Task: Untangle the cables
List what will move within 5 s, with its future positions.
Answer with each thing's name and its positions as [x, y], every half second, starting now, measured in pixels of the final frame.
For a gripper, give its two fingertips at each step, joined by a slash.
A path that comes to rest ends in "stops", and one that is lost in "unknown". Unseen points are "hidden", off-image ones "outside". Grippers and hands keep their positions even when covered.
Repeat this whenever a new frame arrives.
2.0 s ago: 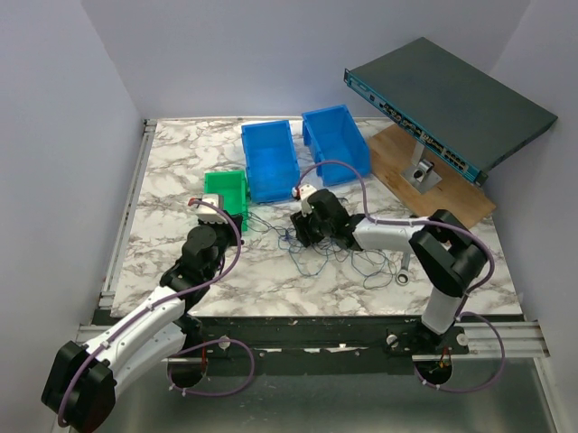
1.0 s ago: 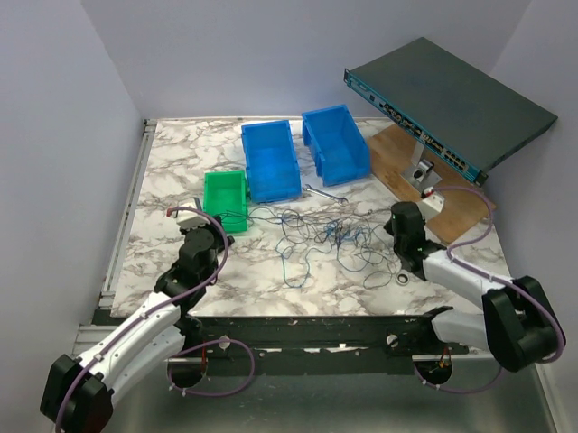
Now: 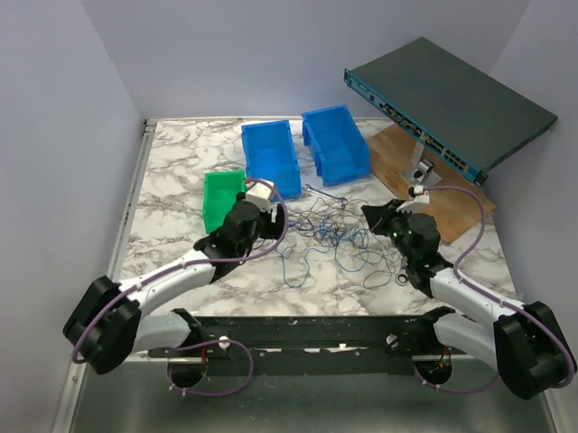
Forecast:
light blue cable: [306, 253] [306, 253] [306, 255] [306, 255] [306, 256] [302, 249] [281, 231] [235, 182] [227, 159] [225, 177] [221, 186]
thin black cable: [322, 222] [327, 222] [328, 224] [327, 224] [327, 224] [325, 220] [308, 227] [302, 228] [305, 231] stops
robot's left gripper: [262, 209]/[286, 217] [279, 220]/[301, 231] [289, 237]/[313, 249] [285, 250]/[308, 260] [297, 251]/[309, 255] [296, 250]/[296, 250] [244, 207]/[244, 207] [209, 140]/[209, 140] [205, 114]/[205, 114] [202, 142]/[202, 142] [192, 168]/[192, 168]
robot's right gripper: [364, 206]/[365, 206] [362, 185]/[362, 185] [338, 204]/[361, 207] [323, 217]/[348, 217] [326, 221]/[350, 221] [349, 216]/[355, 217] [384, 216]/[385, 216] [402, 225]/[402, 225] [403, 222]/[403, 222] [382, 210]/[402, 225] [379, 210]/[400, 224]

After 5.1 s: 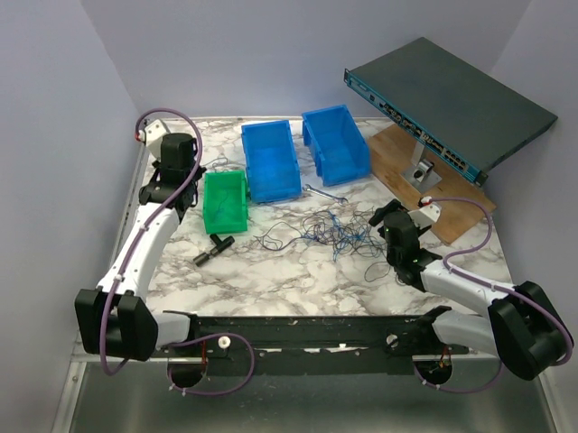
light blue cable: [219, 187] [220, 208] [220, 213] stops
robot's left gripper: [189, 165]/[189, 165] [198, 188]/[198, 188] [197, 203]/[197, 203] [197, 199]/[197, 199] [212, 176]/[212, 176] [211, 192]/[211, 192] [209, 189]/[212, 191] [211, 178]/[228, 181] [230, 200]/[262, 201] [254, 237]/[280, 239] [276, 242]/[276, 242]
robot's right gripper: [379, 209]/[399, 223] [379, 210]/[399, 224] [379, 210]/[399, 224] [379, 210]/[399, 224] [379, 210]/[399, 224] [378, 210]/[398, 224] [378, 211]/[398, 224] [376, 211]/[396, 224] [352, 216]/[375, 221] [348, 214]/[370, 218] [347, 213]/[369, 216]

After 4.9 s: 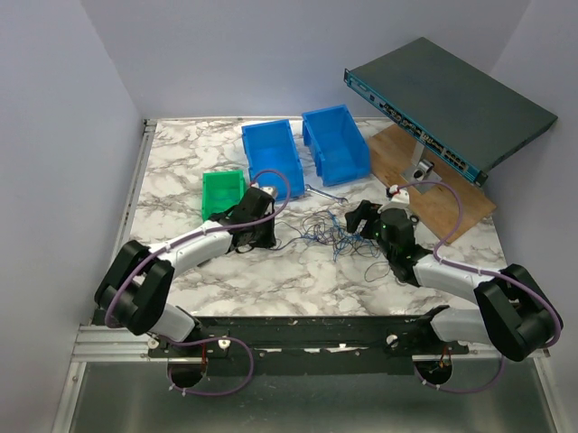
thin black cable: [305, 232] [307, 230] [307, 230] [303, 225] [294, 223] [294, 228] [292, 226] [291, 222] [292, 221] [327, 219] [328, 220]
robot's left gripper: [276, 242]/[276, 242] [274, 228]/[274, 228] [265, 224]/[265, 224] [247, 205]/[247, 205] [212, 207]/[212, 207] [226, 210]/[226, 210] [227, 203]/[227, 203] [228, 200]/[228, 200] [211, 200]/[211, 200] [180, 200]/[180, 200] [219, 205]/[235, 205]
robot's right gripper: [347, 213]/[369, 216] [343, 216]/[364, 217] [329, 213]/[350, 210] [333, 226]/[355, 226] [355, 215]/[376, 223] [316, 224]/[336, 220] [279, 238]/[294, 223] [276, 233]/[280, 228] [310, 231]/[310, 231] [357, 220]/[357, 220] [342, 218]/[343, 218]

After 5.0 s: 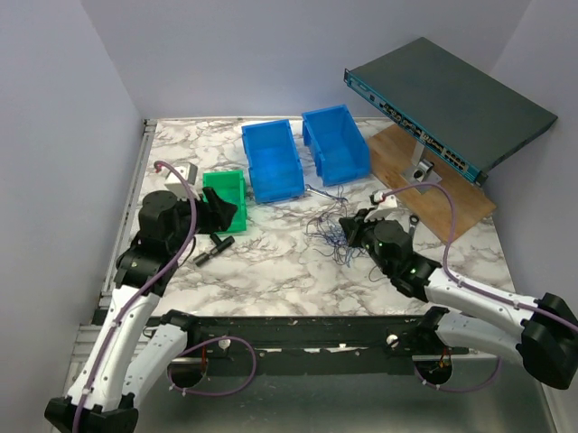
thin black cable: [328, 220] [310, 222] [304, 226] [300, 228] [302, 228] [301, 228] [296, 229] [285, 223] [285, 209] [276, 204] [275, 214]
blue and grey cable tangle: [343, 244] [339, 253] [336, 258] [336, 258] [336, 258] [336, 259] [335, 262] [338, 262] [359, 254] [376, 250] [376, 251]
robot's left gripper: [220, 206]/[237, 206] [270, 209]/[290, 219] [269, 201]/[292, 208] [281, 198]/[301, 202] [272, 199]/[297, 207] [271, 207]/[294, 215] [288, 207]/[301, 211] [279, 182]/[279, 182] [244, 160]/[244, 160] [193, 171]/[193, 171] [205, 168]/[205, 168]
robot's right gripper: [342, 218]/[342, 218] [313, 219]/[313, 219] [306, 224]/[306, 223] [304, 225]/[305, 225] [307, 220]/[308, 220] [308, 222]/[308, 222] [304, 227]/[305, 227] [296, 251]/[314, 237] [324, 243]/[326, 242] [391, 229]/[391, 229] [361, 220]/[384, 228]

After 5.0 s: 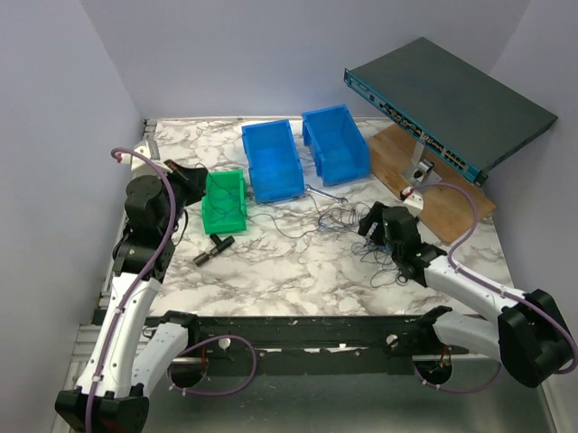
thin black cable: [275, 214] [264, 212] [230, 208] [192, 210] [208, 225] [232, 219] [257, 195] [255, 191] [255, 193] [256, 199] [258, 206]
robot's left gripper: [204, 168]/[204, 168] [211, 169]/[211, 169] [182, 165]/[182, 165] [157, 173]/[157, 173] [188, 174]/[188, 174] [220, 154]/[220, 154] [247, 151]/[247, 151] stops
robot's right gripper: [362, 220]/[384, 228] [316, 216]/[343, 213] [342, 229]/[349, 229] [383, 224]/[384, 224] [341, 220]/[369, 223] [299, 229]/[315, 216] [265, 233]/[274, 216] [251, 223]/[264, 208] [263, 215]/[281, 202] [269, 237]/[284, 218] [261, 244]/[271, 229]

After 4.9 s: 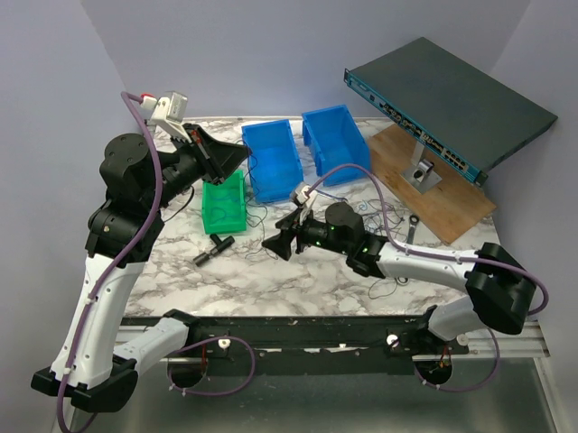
thin black cable: [257, 207] [259, 202] [261, 181] [270, 140] [266, 146] [270, 162] stops
blue and grey cable tangle: [376, 242] [376, 242] [375, 243] [372, 247] [372, 247] [372, 247] [372, 247] [372, 250] [352, 263] [340, 257] [338, 257]
robot's left gripper: [249, 148]/[249, 148] [248, 149]/[248, 149] [255, 147]/[255, 147] [264, 101]/[264, 101] [263, 106]/[263, 106] [252, 125]/[271, 121] [248, 160]/[277, 157] [257, 211]/[285, 215] [268, 224]/[293, 235] [283, 225]/[306, 238] [303, 233]/[319, 242]
robot's right gripper: [262, 243]/[274, 226] [267, 234]/[267, 234] [286, 194]/[286, 194] [282, 139]/[282, 139] [268, 146]/[268, 146] [268, 152]/[285, 151] [299, 170]/[322, 169] [355, 219]/[383, 224] [313, 242]/[334, 243] [329, 220]/[354, 223] [338, 245]/[348, 244]

